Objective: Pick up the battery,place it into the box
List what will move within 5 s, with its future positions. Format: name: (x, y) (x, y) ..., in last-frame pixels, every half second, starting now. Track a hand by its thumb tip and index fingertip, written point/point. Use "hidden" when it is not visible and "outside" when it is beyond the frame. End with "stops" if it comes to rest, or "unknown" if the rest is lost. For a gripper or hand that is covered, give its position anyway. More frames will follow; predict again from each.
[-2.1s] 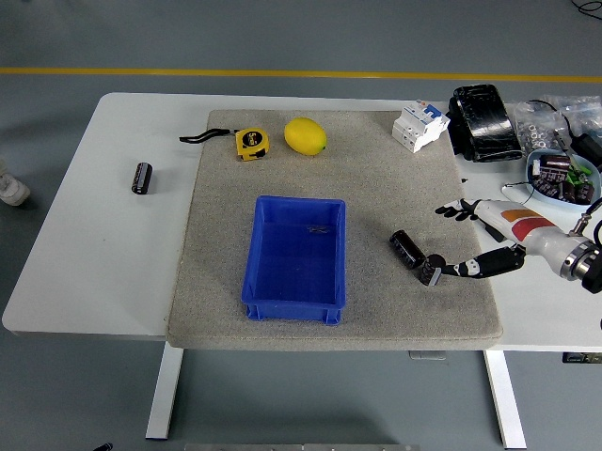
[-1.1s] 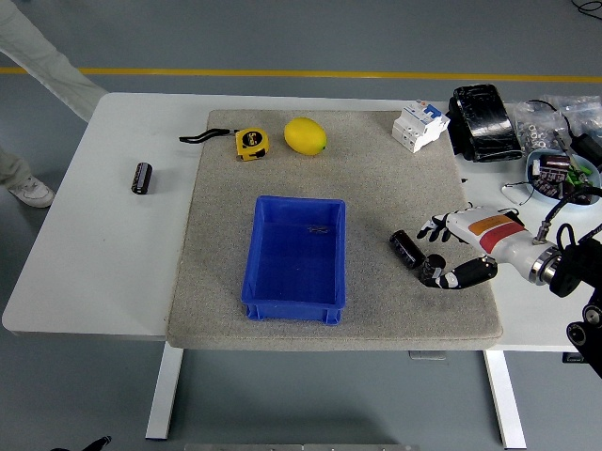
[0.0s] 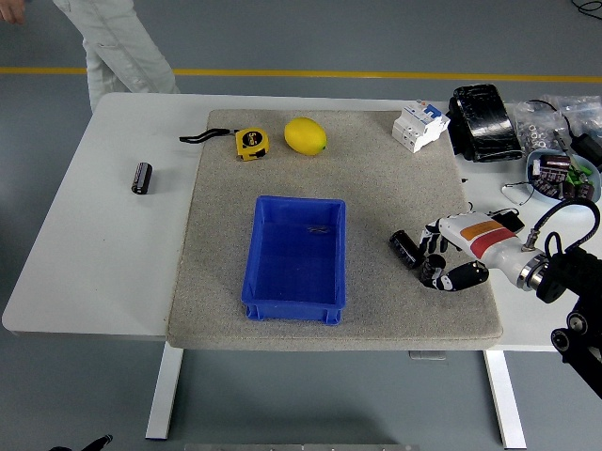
black cylindrical battery: (432, 270) (431, 268) (431, 267) (431, 268) (434, 271) (431, 269) (431, 269) (413, 245) (357, 198) (289, 260) (273, 264)
right robot hand: (430, 281)/(420, 256) (428, 278)/(422, 260) (428, 278)/(422, 259) (431, 280)/(421, 256) (434, 283)/(425, 260) (434, 279)/(425, 257) (434, 279)/(424, 257) (416, 257)/(407, 234) (362, 210)/(351, 187) (311, 249)/(283, 225) (349, 250)/(312, 204)

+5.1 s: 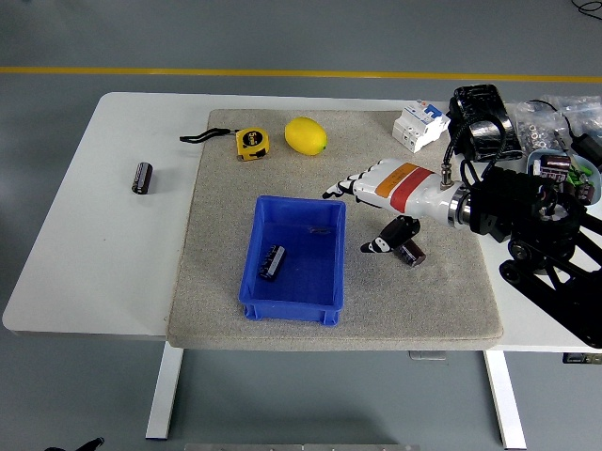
black cylindrical battery: (272, 262) (285, 268) (283, 267) (274, 264) (282, 266) (288, 268) (279, 266) (277, 265) (285, 268) stops
black cylindrical battery: (407, 248) (407, 248) (407, 248) (407, 248) (407, 247) (403, 238) (389, 214) (346, 216) (321, 235) (321, 236) (312, 251)
right robot hand: (361, 248)/(323, 196) (411, 266)/(375, 228) (415, 268)/(381, 230) (417, 264)/(383, 229) (417, 265)/(386, 233) (414, 257)/(384, 226) (399, 233)/(369, 198) (357, 235)/(324, 200) (335, 253)/(301, 221) (334, 255)/(300, 221) (324, 261)/(285, 225)

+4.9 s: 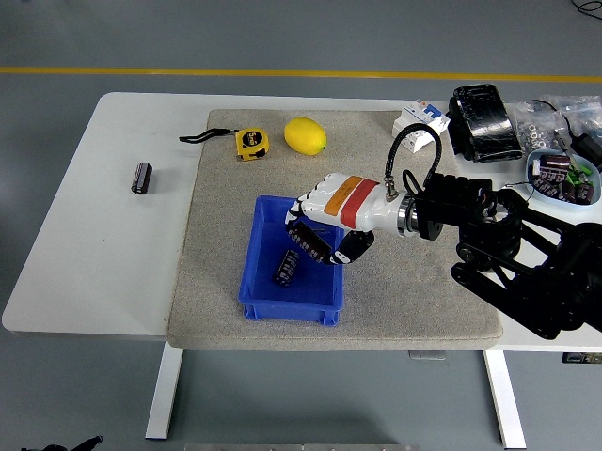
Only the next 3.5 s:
black cylindrical battery: (286, 268) (267, 262) (284, 265) (298, 268) (293, 266) (277, 264) (275, 263) (289, 266)
black cylindrical battery: (309, 242) (320, 286) stops
right robot hand: (325, 260)/(288, 226) (323, 265)/(274, 218) (354, 217)/(317, 155) (453, 186)/(465, 131) (576, 115)/(540, 102) (599, 158)/(583, 101) (600, 171)/(593, 112) (600, 181)/(593, 125)
left robot hand: (102, 438)/(53, 448) (102, 437)/(53, 447) (105, 437)/(56, 447) (113, 439)/(62, 449) (122, 448)/(71, 449) outside (130, 444)/(79, 449) (128, 447)/(78, 449)

